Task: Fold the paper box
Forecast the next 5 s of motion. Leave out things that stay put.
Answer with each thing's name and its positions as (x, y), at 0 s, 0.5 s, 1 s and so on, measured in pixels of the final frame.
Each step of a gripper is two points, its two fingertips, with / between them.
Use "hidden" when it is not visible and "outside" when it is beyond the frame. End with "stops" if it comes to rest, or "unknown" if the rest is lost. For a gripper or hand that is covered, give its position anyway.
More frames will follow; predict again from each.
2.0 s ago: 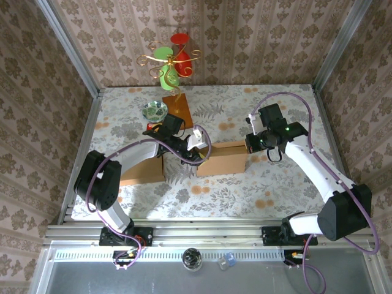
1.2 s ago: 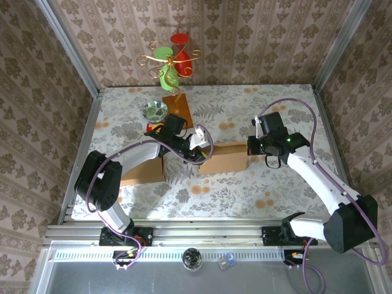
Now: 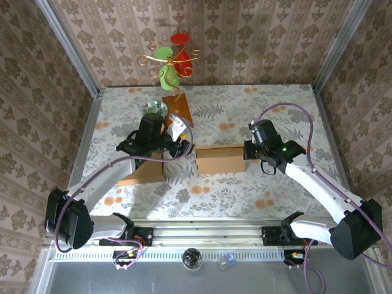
robot's left gripper: (188, 136)/(195, 144) (190, 145)/(196, 152) (194, 146)/(197, 150) (196, 148)/(197, 149) (195, 149)/(197, 151) (196, 149)/(196, 150) (197, 147)/(197, 148) (198, 146)/(198, 146) (197, 148)/(197, 148) (197, 149)/(197, 149) (197, 151)/(197, 151)

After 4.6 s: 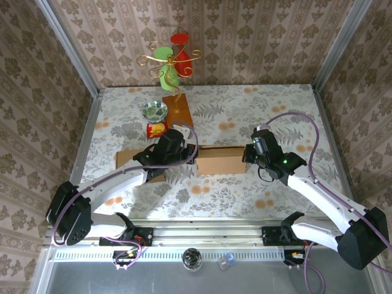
robot's left gripper: (197, 149)/(197, 149) (197, 151)/(197, 151) (197, 153)/(198, 153) (198, 154)/(198, 154) (198, 155)/(198, 155) (195, 157)/(199, 158) (188, 157)/(197, 158) (192, 157)/(199, 154) (193, 161)/(199, 159) (196, 161)/(200, 160) (197, 159)/(200, 159)
robot's right gripper: (248, 149)/(248, 149) (248, 151)/(248, 151) (246, 155)/(252, 156) (246, 148)/(253, 163) (247, 151)/(249, 163) (247, 153)/(249, 161) (246, 153)/(248, 161) (246, 153)/(248, 161) (246, 153)/(248, 160) (246, 154)/(248, 161) (249, 145)/(254, 164)

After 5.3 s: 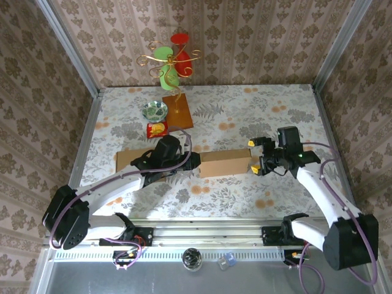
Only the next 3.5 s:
robot's left gripper: (198, 159)/(200, 159) (200, 164)/(204, 165) (199, 170)/(203, 171) (197, 168)/(203, 170) (156, 137)/(177, 137) (111, 155)/(134, 150) (110, 151)/(131, 147) (113, 144)/(134, 141)
robot's right gripper: (249, 145)/(252, 165) (242, 151)/(245, 166) (242, 158)/(247, 173) (248, 162)/(258, 176) (277, 139)/(295, 153) (282, 156)/(305, 162) (270, 143)/(292, 146) (266, 136)/(287, 138)

